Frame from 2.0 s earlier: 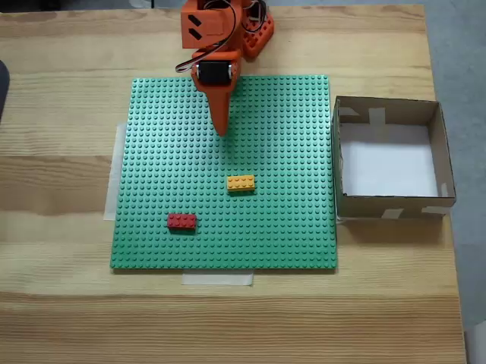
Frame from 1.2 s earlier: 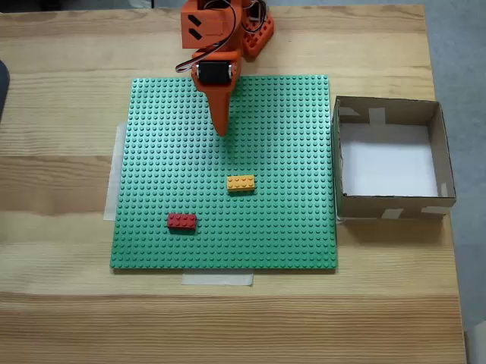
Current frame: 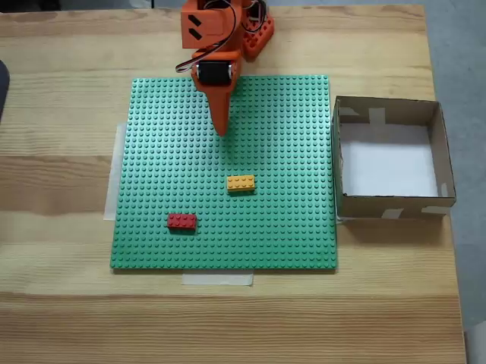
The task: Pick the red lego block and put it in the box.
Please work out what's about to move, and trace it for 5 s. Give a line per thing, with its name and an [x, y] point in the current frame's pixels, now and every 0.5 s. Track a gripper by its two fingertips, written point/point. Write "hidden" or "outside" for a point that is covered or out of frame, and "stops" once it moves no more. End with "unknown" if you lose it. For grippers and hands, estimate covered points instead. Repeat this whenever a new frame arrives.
gripper: [220, 139]/[220, 139] [220, 139]/[220, 139] [220, 139]/[220, 139] [220, 139]/[220, 139] [220, 139]/[220, 139] [220, 139]/[220, 139] [220, 139]/[220, 139] [220, 139]/[220, 139] [219, 134]/[219, 134] [214, 125]/[214, 125] [196, 126]/[196, 126]

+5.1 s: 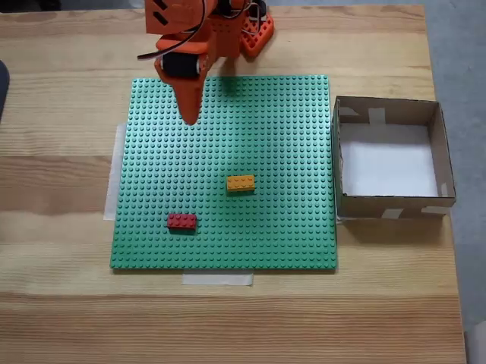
red lego block: [181, 221] [181, 221] [181, 221] [181, 221] [181, 221] [181, 221] [181, 221] [181, 221] [182, 221] [182, 218] [173, 200]
gripper: [192, 127]/[191, 128] [168, 137]/[164, 145] [166, 158]/[161, 178] [172, 187]/[168, 210] [177, 204]/[173, 229] [185, 213]/[181, 239] [190, 219]/[186, 245] [188, 220]/[186, 241] [183, 219]/[182, 234] [183, 218]/[183, 228] [174, 202]/[173, 211]

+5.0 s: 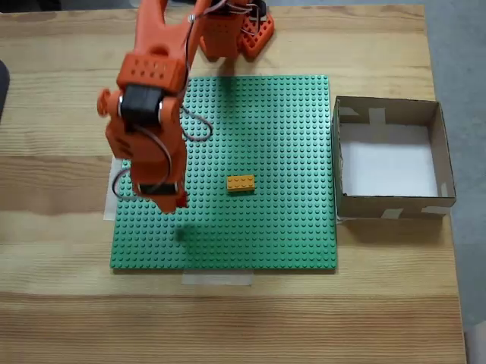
red lego block: [173, 200] [209, 159] [260, 125] [334, 103] [384, 103] [399, 133] [402, 151] [397, 156] [396, 159] [398, 162] [398, 163]
gripper: [174, 202]/[173, 211] [189, 164]/[188, 171] [270, 118]/[272, 123] [348, 99]/[353, 102] [385, 103]/[392, 106] [407, 139]/[415, 144] [406, 150]/[413, 156] [397, 159]/[404, 165] [392, 160]/[399, 166] [395, 163]/[412, 176] [413, 152]/[422, 157]

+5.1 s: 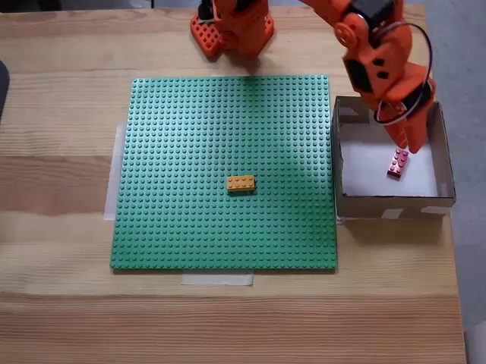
gripper: [410, 151]/[417, 154] [389, 148]/[389, 148] [316, 161]/[316, 161] [236, 158]/[236, 158] [219, 143]/[219, 143] stops

